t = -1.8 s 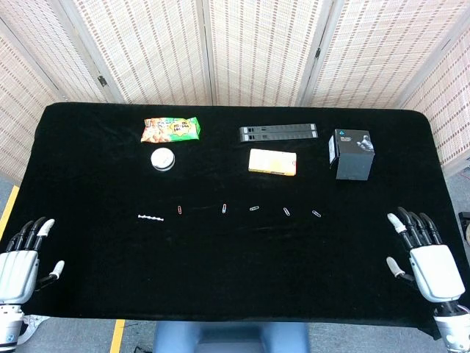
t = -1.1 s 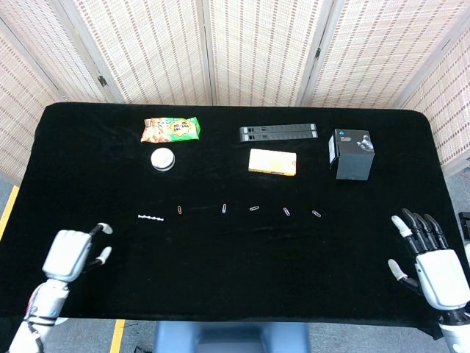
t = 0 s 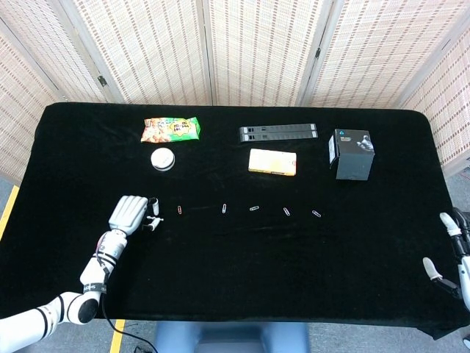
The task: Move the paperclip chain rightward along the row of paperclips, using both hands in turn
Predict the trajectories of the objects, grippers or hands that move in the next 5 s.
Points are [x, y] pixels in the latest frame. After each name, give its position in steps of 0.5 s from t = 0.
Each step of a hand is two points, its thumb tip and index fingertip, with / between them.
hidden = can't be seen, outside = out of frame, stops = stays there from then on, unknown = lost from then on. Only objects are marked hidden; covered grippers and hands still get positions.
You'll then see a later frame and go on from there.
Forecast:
silver beaded chain: [151, 218] [151, 218] [151, 218] [151, 219] [149, 221] [159, 213] [180, 206] [198, 208] [191, 207] [188, 204] [207, 207]
red paperclip: [179, 210] [179, 210] [179, 210] [179, 210] [179, 210] [179, 210] [183, 210] [191, 211] [184, 210] [182, 208] [201, 209]
left robot hand: [159, 220]/[156, 213] [159, 221]/[158, 214] [159, 222]/[159, 214] [159, 223]/[158, 217] [157, 222]/[154, 217] [167, 213]/[163, 209] [188, 205]/[184, 202] [206, 208]/[202, 204] [200, 207]/[195, 203] [197, 204]/[193, 200] [216, 207]/[211, 203]
right robot hand: [424, 258]/[441, 214] [424, 257]/[441, 213] [424, 257]/[440, 213] [426, 257]/[443, 213] [424, 257]/[440, 213] [423, 258]/[440, 213] [431, 262]/[449, 217] [447, 269]/[469, 224] [446, 268]/[469, 224] [440, 264]/[461, 219] [442, 270]/[462, 224]

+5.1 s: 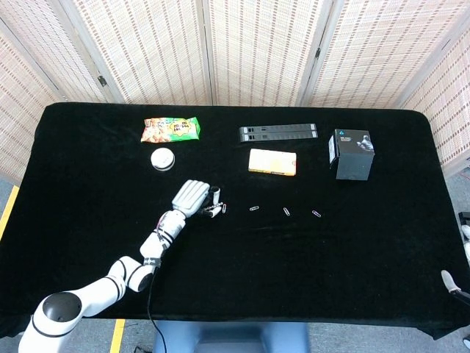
silver beaded chain: [212, 207] [227, 204] [236, 210] [240, 211] [236, 207] [238, 211] [249, 229] [251, 245] stops
red paperclip: [206, 210] [220, 207] [230, 212] [233, 213] [230, 209] [229, 209] hidden hidden hidden [243, 243] [243, 243]
pale pink paperclip: [224, 208] hidden hidden hidden hidden hidden hidden hidden hidden [240, 238] [240, 238]
left robot hand: [220, 207]/[216, 204] [236, 205]/[231, 201] [244, 211]/[240, 207] [247, 212]/[243, 208] [243, 209]/[239, 204] [246, 213]/[242, 208] [257, 232]/[254, 227] [259, 249]/[255, 244] [245, 260]/[270, 224] [216, 235]/[243, 188] [164, 200]/[175, 151]
right robot hand: [443, 271]/[463, 226] [453, 279]/[469, 234] outside outside outside outside outside outside outside [469, 298]/[469, 250] [445, 285]/[460, 237]

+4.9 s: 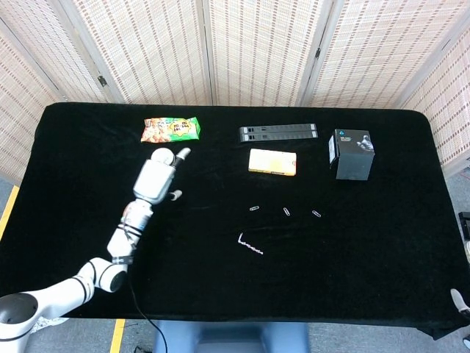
pale pink paperclip: [240, 238] [240, 238] [240, 238] [240, 238] [240, 238] [239, 238] [237, 242] [236, 246] stops
left robot hand: [173, 199]/[189, 149] [126, 203]/[122, 158] [84, 212]/[69, 165] [47, 219]/[21, 171] [27, 221]/[4, 174] [15, 224]/[0, 179] [7, 227]/[0, 182] [2, 228]/[0, 184] [2, 229]/[0, 185] [2, 229]/[0, 185] outside
right robot hand: [452, 290]/[469, 241] [413, 265]/[422, 220] [345, 260]/[346, 233] [286, 257]/[280, 243] [268, 258]/[261, 240] [260, 254]/[254, 234] [258, 249]/[251, 229] [258, 246]/[250, 229] [258, 246]/[251, 234] [257, 244]/[252, 237] [255, 243]/[253, 239]

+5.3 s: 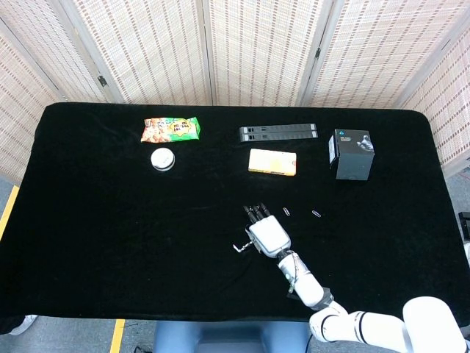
silver beaded chain: [249, 244] [249, 243] [258, 234] [280, 220] [300, 211] [300, 212] [299, 212] [309, 234] [319, 265] stops
red paperclip: [242, 249] [242, 248] [251, 238] [273, 223] [292, 213] [293, 214] [292, 214] [302, 236] [312, 268] stops
pale pink paperclip: [236, 248] [236, 246] [245, 236] [267, 220] [286, 211] [286, 211] [286, 212] [295, 234] [306, 267] stops
white paperclip: [286, 212] [286, 212] [286, 212] hidden [286, 212] [286, 212] [284, 211] [294, 232] [304, 265] [305, 269] [305, 269]
left robot hand: outside outside outside outside [10, 225]/[0, 180] [10, 222]/[0, 177] [8, 220]/[0, 176] [10, 223]/[0, 178] [18, 230]/[0, 183] [23, 234]/[4, 186] [41, 250]/[22, 201]
right robot hand: [254, 243]/[252, 239] [255, 241]/[252, 237] [265, 234]/[262, 229] [288, 221]/[285, 215] [307, 212]/[305, 207] [307, 213]/[304, 208] [305, 213]/[303, 208] [316, 235]/[314, 229] [327, 264]/[323, 253] [338, 258]/[326, 221] [367, 253]/[363, 211]

